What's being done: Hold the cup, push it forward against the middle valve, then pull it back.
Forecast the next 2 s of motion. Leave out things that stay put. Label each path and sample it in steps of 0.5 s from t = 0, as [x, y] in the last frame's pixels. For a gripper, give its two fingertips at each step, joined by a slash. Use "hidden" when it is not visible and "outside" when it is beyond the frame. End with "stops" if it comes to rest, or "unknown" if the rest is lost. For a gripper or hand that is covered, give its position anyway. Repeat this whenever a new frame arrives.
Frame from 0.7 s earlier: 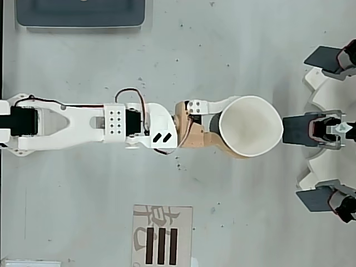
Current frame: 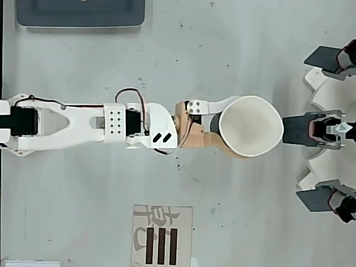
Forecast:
paper cup with white interior: [249, 126] [249, 126] [270, 126] [278, 126] [262, 126]
dark gray valve lever: [305, 130] [305, 130] [311, 130] [315, 130] [305, 130]
white and tan gripper: [244, 98]/[248, 157] [244, 98]/[248, 157] [266, 98]/[271, 156] [274, 98]/[279, 156] [258, 98]/[263, 156]

